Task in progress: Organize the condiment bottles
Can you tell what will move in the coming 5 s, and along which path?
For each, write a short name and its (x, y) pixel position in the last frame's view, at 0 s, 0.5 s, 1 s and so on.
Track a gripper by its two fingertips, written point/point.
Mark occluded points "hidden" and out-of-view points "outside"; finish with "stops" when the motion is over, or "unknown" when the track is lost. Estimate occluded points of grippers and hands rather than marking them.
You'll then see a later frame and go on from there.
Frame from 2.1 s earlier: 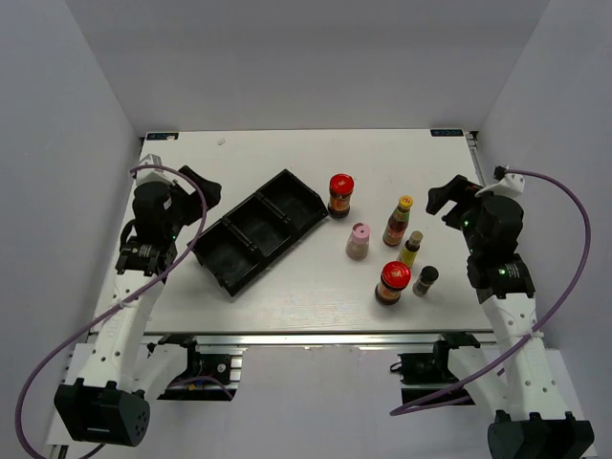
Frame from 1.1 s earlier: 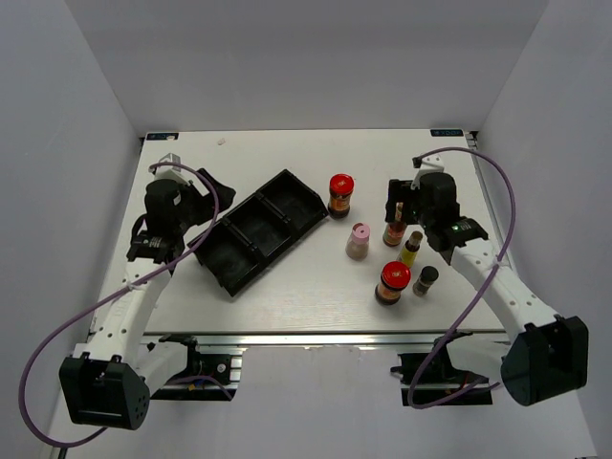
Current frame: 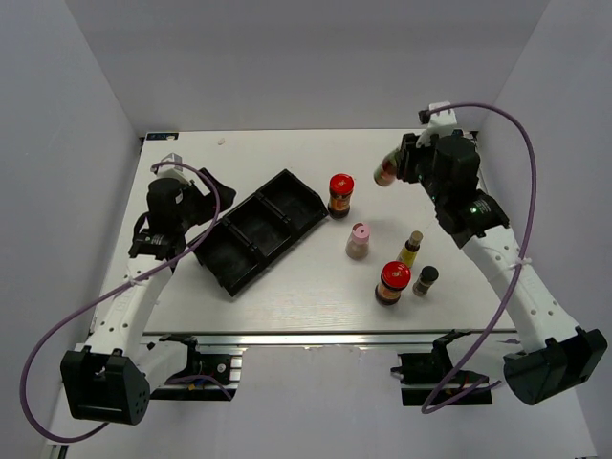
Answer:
red sauce bottle with yellow cap: (394, 163) (295, 169) (285, 177) stops
small yellow-label bottle: (409, 251) (409, 251) (409, 251) hidden hidden (409, 251) (409, 251) (409, 251) (408, 248) (394, 228) (328, 195)
robot's right gripper: (396, 153)/(409, 151) (295, 154)/(305, 147) (277, 166)/(286, 159) (279, 173)/(288, 168) (277, 171)/(290, 166) (279, 149)/(309, 139) (390, 200)/(424, 203) (401, 236)/(426, 241) (410, 238)/(421, 241) (392, 213)/(404, 213) (322, 177)/(333, 174)

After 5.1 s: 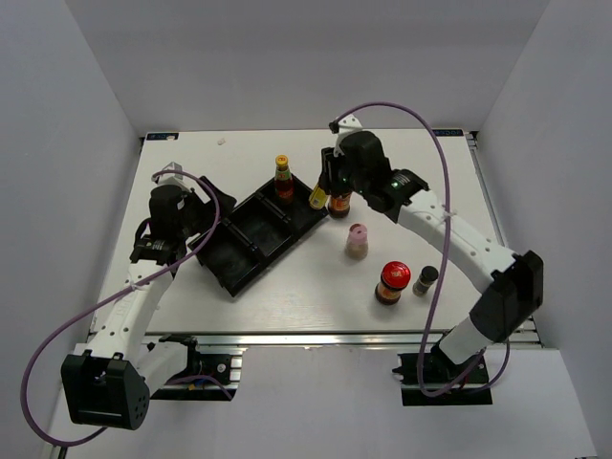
small yellow-label bottle: (321, 191) (306, 190) (300, 199) stops
red-lid sauce jar: (340, 196) (340, 196) (340, 196) (340, 196) (340, 196) (340, 196) (340, 196) (341, 196) (342, 196) (341, 191) (315, 181)
robot's left gripper: (211, 214)/(234, 200) (209, 215)/(233, 201) (209, 216)/(233, 202) (209, 217)/(232, 202) (261, 202)/(289, 197) (328, 186)/(358, 192) (325, 183)/(354, 189) (327, 184)/(355, 190) (333, 179)/(355, 184) (342, 175)/(364, 182) (295, 157)/(324, 162)
robot's right gripper: (321, 178)/(332, 175) (302, 177)/(312, 174) (296, 189)/(306, 186) (285, 185)/(311, 176) (354, 172)/(383, 174) (428, 183)/(457, 197) (422, 190)/(450, 203) (428, 190)/(456, 203) (433, 192)/(462, 206) (430, 197)/(459, 211) (429, 197)/(458, 210)

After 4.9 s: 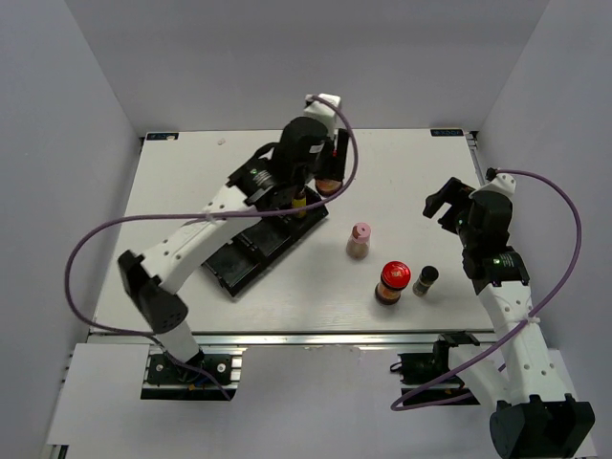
red-lid sauce jar: (330, 172) (264, 210) (249, 198) (250, 204) (249, 208) stops
red-lid sauce jar: (392, 283) (392, 283) (392, 283) (392, 283) (392, 283) (392, 283) (394, 283) (362, 264) (322, 241) (282, 217) (271, 219)
robot's left gripper: (315, 151)/(343, 157) (243, 190)/(272, 188) (230, 186)/(255, 181) (235, 194)/(258, 189) (229, 197)/(255, 190) (227, 189)/(256, 179) (221, 196)/(251, 182) (216, 219)/(245, 205) (200, 221)/(229, 204) (193, 227)/(222, 209) (191, 227)/(219, 208)
robot's right gripper: (430, 197)/(458, 211) (426, 198)/(454, 210) (424, 200)/(452, 212) (419, 209)/(447, 221) (408, 222)/(437, 231) (382, 257)/(414, 258) (383, 269)/(410, 270) (380, 276)/(406, 275) (318, 249)/(341, 239) (265, 208)/(286, 196) (255, 211)/(275, 200)

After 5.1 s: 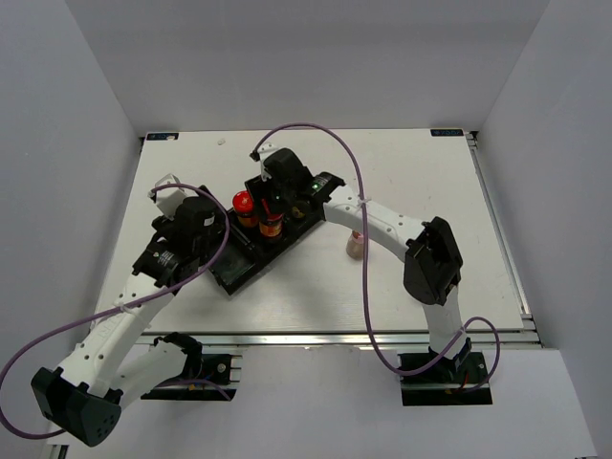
pink-lid spice shaker: (359, 241) (359, 241) (359, 241) (359, 241) (359, 241) (356, 239) (348, 239) hidden hidden (208, 232) (214, 240)
robot's left gripper: (191, 227)/(219, 208) (193, 229)/(221, 210) (206, 229)/(235, 212) (278, 221)/(309, 219) (339, 227)/(366, 237) (349, 222)/(370, 231) (345, 224)/(361, 231) (265, 195)/(286, 193) (194, 215)/(211, 205) (191, 226)/(207, 215) (196, 231)/(213, 219)
robot's right gripper: (255, 211)/(275, 200) (257, 220)/(277, 209) (251, 208)/(276, 193) (364, 207)/(394, 209) (424, 217)/(455, 231) (421, 220)/(452, 233) (421, 220)/(451, 233) (417, 221)/(448, 233) (416, 221)/(447, 234) (416, 232)/(447, 244) (415, 262)/(446, 274)

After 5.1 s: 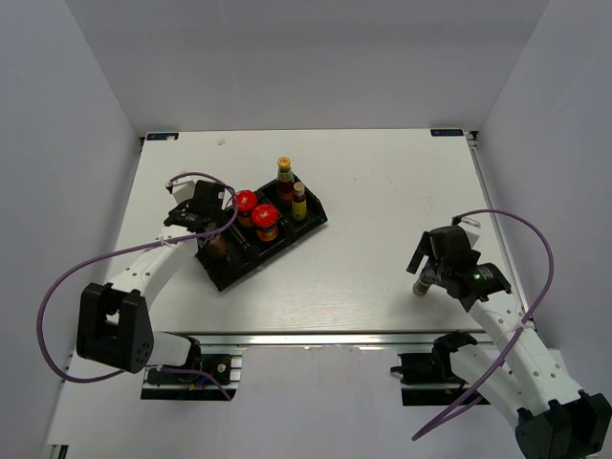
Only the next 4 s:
black-cap pepper shaker: (425, 281) (425, 281) (416, 276) (339, 260) (253, 249) (230, 251) (229, 255) stops
robot's left gripper: (195, 231)/(214, 219) (192, 233)/(217, 216) (187, 225)/(213, 205) (186, 234)/(211, 212) (181, 242)/(205, 219) (173, 245)/(197, 221) (170, 251)/(193, 227) (169, 255)/(192, 229) (169, 249)/(191, 223)
robot's right gripper: (415, 264)/(446, 276) (417, 271)/(436, 278) (412, 266)/(427, 271) (313, 249)/(326, 244) (230, 244)/(242, 234) (221, 246)/(232, 237) (221, 253)/(232, 244) (219, 256)/(238, 241) (254, 244)/(280, 228)

